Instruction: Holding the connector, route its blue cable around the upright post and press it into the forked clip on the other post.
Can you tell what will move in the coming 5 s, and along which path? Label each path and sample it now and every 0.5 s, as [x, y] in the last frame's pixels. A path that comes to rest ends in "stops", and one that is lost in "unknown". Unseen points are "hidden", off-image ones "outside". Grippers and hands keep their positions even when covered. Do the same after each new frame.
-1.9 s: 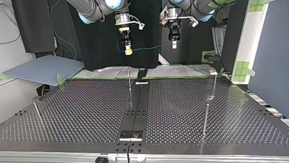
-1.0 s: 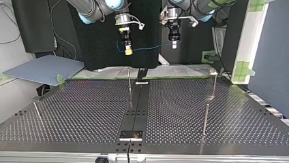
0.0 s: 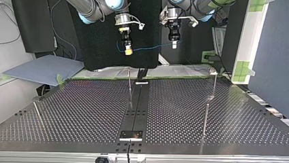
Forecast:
blue cable with connector: [146, 48] [146, 48] [146, 48] [146, 48] [146, 48] [146, 48] [146, 48] [146, 48] [148, 47] [149, 43] [145, 48]
robot's left gripper: [174, 47] [174, 47] [174, 47] [174, 47] [174, 47] [174, 47] [174, 47] [172, 45] [172, 45] [172, 45] [166, 47]
robot's right gripper: [129, 52] [129, 52] [129, 52] [129, 52] [129, 52] [129, 52] [129, 52] [129, 52] [132, 51] [135, 45] [130, 50]

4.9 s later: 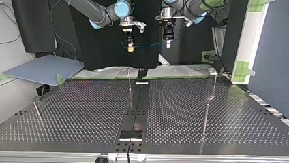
blue cable with connector: [146, 46] [143, 55] [146, 63] [150, 70] [152, 76] [157, 81] [165, 88] [173, 97] [183, 103] [188, 106] [184, 108]
robot's left gripper: [168, 46] [167, 55] [176, 61] [181, 64] [185, 72] [198, 84] [214, 99] [234, 120] [244, 128] [251, 128] [239, 127]
robot's right gripper: [132, 47] [128, 56] [127, 67] [130, 75] [129, 84] [128, 87] [128, 90] [133, 94] [138, 97] [144, 103] [144, 103]

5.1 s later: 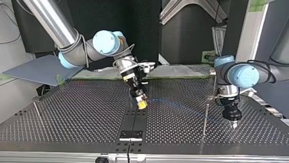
blue cable with connector: [182, 108] [179, 108] [175, 104] [174, 96] [170, 91] [169, 88] [167, 85] [165, 83] [164, 81] stops
robot's left gripper: [235, 126] [227, 125] [219, 119] [218, 116] [215, 113] [218, 112] stops
robot's right gripper: [144, 103] [143, 102] [144, 94] [147, 81] [145, 74] [143, 66] [139, 57] [134, 54] [128, 52] [127, 45] [127, 44]

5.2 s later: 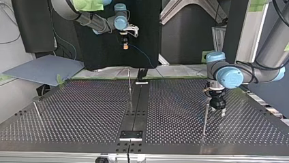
blue cable with connector: [163, 79] [163, 78] [162, 79] [158, 81] [156, 81] stops
robot's left gripper: [219, 112] [219, 112] [218, 112] [219, 112] [219, 111] [226, 107] [236, 105] [236, 104] [226, 105] [214, 101] [193, 105]
robot's right gripper: [126, 46] [124, 46] [121, 52] [116, 56] [114, 55] [114, 52] [114, 50] [112, 49] stops

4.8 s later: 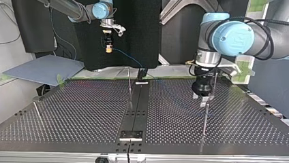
blue cable with connector: [155, 79] [155, 79] [155, 79] [156, 79] [156, 79] [156, 79] [156, 79] [156, 80] [156, 81] [155, 83] [155, 85]
robot's left gripper: [199, 101] [184, 107] [186, 100] [189, 101] [184, 104] [187, 106] [186, 111] [192, 114] [192, 118] [197, 125] [199, 130]

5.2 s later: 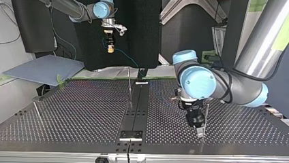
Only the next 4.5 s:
blue cable with connector: [154, 86] [155, 85] [155, 84] [157, 82] [158, 81] [159, 81] [159, 81] [160, 80] stops
robot's left gripper: [198, 131] [198, 137] [195, 129] [187, 121] [183, 113] [180, 103] [176, 99] [175, 94] [170, 86] [164, 81]

